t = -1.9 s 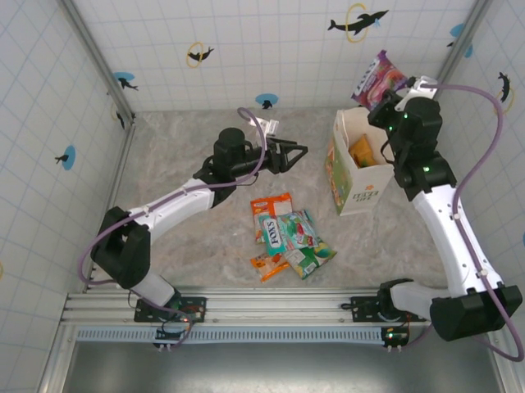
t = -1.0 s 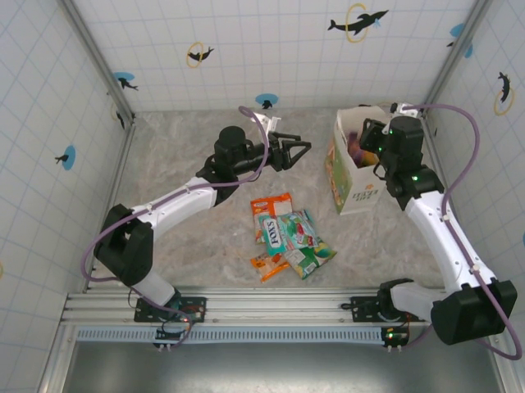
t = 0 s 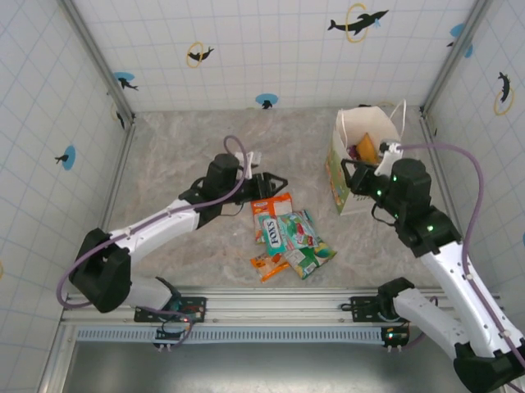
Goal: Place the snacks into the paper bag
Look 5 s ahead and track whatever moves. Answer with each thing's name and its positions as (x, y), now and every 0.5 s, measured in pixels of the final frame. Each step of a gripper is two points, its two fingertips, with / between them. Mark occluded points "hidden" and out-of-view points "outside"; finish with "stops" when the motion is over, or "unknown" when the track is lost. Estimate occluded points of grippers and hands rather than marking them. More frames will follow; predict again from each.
teal Fox's candy packet: (289, 232) (289, 232) (289, 232) (292, 229) (296, 225) (290, 197) (281, 197) (275, 197) (275, 199) (275, 200) (279, 192)
robot's left gripper: (276, 185)/(287, 183) (257, 229)/(267, 223) (261, 235)/(271, 229) (274, 233)/(282, 228) (281, 224)/(282, 223) (288, 197)/(289, 198) (264, 194)/(265, 195) (256, 198)/(256, 199) (256, 201)/(256, 202) (258, 200)/(258, 201) (259, 192)/(260, 197)
robot's right gripper: (342, 161)/(354, 164) (321, 213)/(333, 214) (319, 215)/(331, 216) (320, 215)/(331, 216) (324, 212)/(336, 213) (317, 207)/(330, 201) (300, 195)/(313, 176) (287, 204)/(293, 181) (278, 211)/(281, 189) (274, 207)/(275, 195) (278, 202)/(279, 197)

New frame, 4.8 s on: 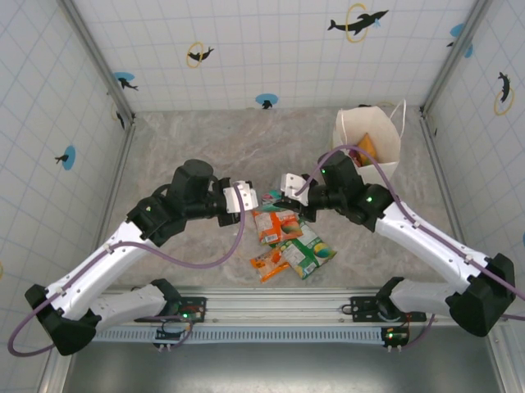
teal Fox's candy packet: (276, 201) (285, 178) (294, 154) (315, 137) (343, 124) (371, 112) (361, 137) (353, 150) stops
robot's left gripper: (258, 198)/(258, 198) (248, 173)/(259, 194) (213, 159)/(242, 172) (219, 171)/(246, 174) (226, 174)/(252, 175) (230, 175)/(254, 177) (232, 176)/(256, 177) (237, 182)/(259, 182) (238, 218)/(253, 211) (243, 224)/(253, 214) (247, 229)/(255, 220)
robot's right gripper: (275, 204)/(276, 199) (288, 201)/(290, 196) (300, 175)/(302, 171) (342, 112)/(347, 109) (385, 101)/(390, 101) (374, 120)/(378, 120) (372, 120)/(384, 119) (345, 138)/(358, 136) (306, 193)/(320, 187) (300, 228)/(313, 219) (290, 234)/(302, 224)

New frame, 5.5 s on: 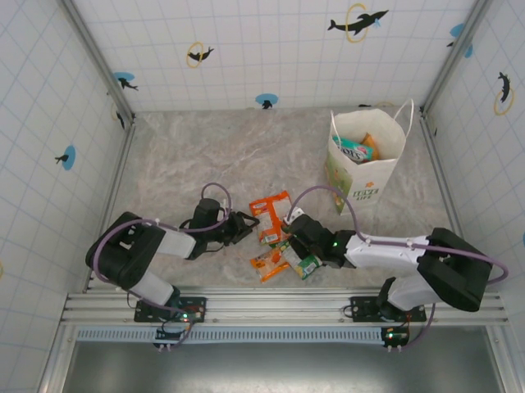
large orange Fox's candy packet: (276, 218) (273, 216) (274, 214) (273, 206) (271, 195) (269, 183) (275, 185) (281, 189) (285, 186) (318, 148) (361, 104)
robot's left gripper: (252, 229)/(258, 222) (258, 227)/(262, 221) (267, 223)/(267, 221) (267, 215)/(268, 214) (261, 197)/(262, 198) (254, 192)/(255, 193) (261, 197)/(261, 199) (263, 198)/(264, 200) (264, 196)/(264, 198) (248, 173)/(262, 188) (234, 174)/(254, 182)
robot's right gripper: (291, 237)/(302, 228) (290, 237)/(301, 229) (290, 237)/(301, 229) (287, 220)/(300, 212) (290, 206)/(305, 196) (286, 205)/(303, 190) (289, 197)/(302, 178) (284, 207)/(289, 192) (286, 200)/(287, 196) (312, 168)/(315, 164) (383, 97)/(387, 95)

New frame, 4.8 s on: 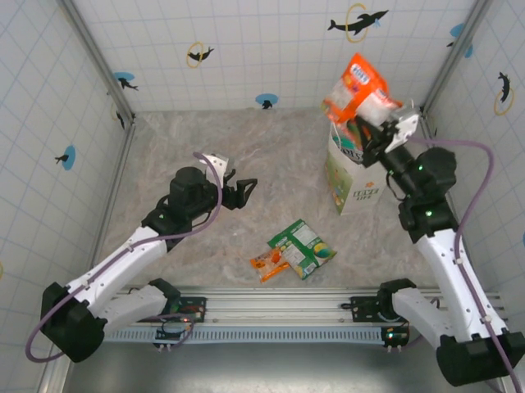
large orange Fox's candy packet: (361, 99) (362, 112) (364, 124) hidden hidden hidden hidden hidden hidden hidden hidden
robot's left gripper: (236, 172)/(256, 181) (232, 175)/(253, 181) (233, 176)/(254, 181) (233, 177)/(254, 182) (235, 187)/(254, 192) (248, 226)/(263, 234) (250, 238)/(266, 248) (261, 231)/(277, 238) (268, 232)/(281, 237) (277, 233)/(285, 236) (279, 232)/(286, 235)
robot's right gripper: (357, 118)/(362, 115) (378, 109)/(383, 108) (367, 135)/(371, 135) (365, 132)/(379, 130) (341, 163)/(356, 159) (315, 225)/(330, 222) (316, 247)/(332, 251) (314, 259)/(327, 268) (310, 253)/(319, 262) (311, 241)/(318, 250) (308, 240)/(316, 247)

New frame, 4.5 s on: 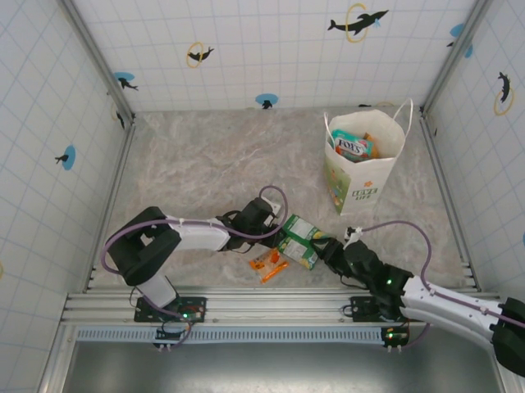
green snack packet: (303, 242) (303, 241) (303, 241) (301, 232) (296, 210) (289, 179) (333, 125) (379, 91) (375, 118) (368, 136) (360, 150)
robot's left gripper: (277, 233)/(285, 236) (279, 232)/(286, 235) (279, 232)/(287, 235) (274, 227)/(285, 231) (248, 210)/(265, 211) (233, 211)/(255, 212) (231, 204)/(255, 204) stops
robot's right gripper: (311, 241)/(318, 249) (308, 240)/(316, 247) (311, 241)/(315, 246) (316, 248)/(317, 249) (312, 231)/(312, 231) (299, 188)/(299, 188) (332, 112)/(332, 112) (386, 107)/(386, 107) (379, 134)/(379, 134) (375, 134)/(379, 135) (372, 131)/(383, 135)

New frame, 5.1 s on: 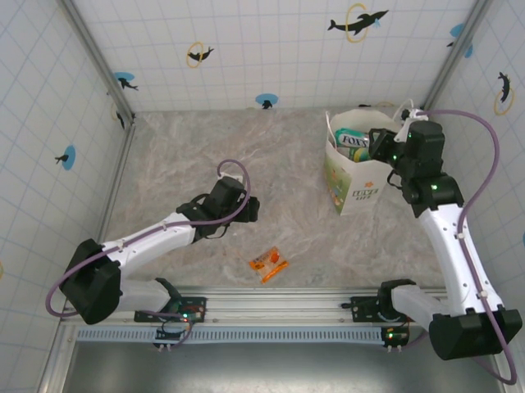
small orange snack packet: (269, 264) (269, 264) (269, 264) (269, 264) (269, 264) (269, 264) (269, 265) (271, 263) (278, 254) (286, 230) (303, 147)
robot's left gripper: (235, 203)/(258, 204) (246, 220)/(264, 222) (238, 254)/(252, 253) (240, 261)/(249, 259) (243, 261)/(251, 260) (245, 264)/(251, 263) (250, 264)/(253, 264) (254, 263)/(257, 262) (253, 258)/(258, 257) (249, 231)/(263, 230) (246, 215)/(264, 213)
robot's right gripper: (371, 131)/(382, 135) (329, 173)/(342, 174) (296, 233)/(310, 231) (296, 266)/(309, 266) (289, 271)/(300, 273) (286, 269)/(296, 272) (281, 266)/(290, 269) (275, 264)/(282, 266) (281, 263)/(283, 263) (290, 237)/(292, 237) (301, 158)/(303, 158)

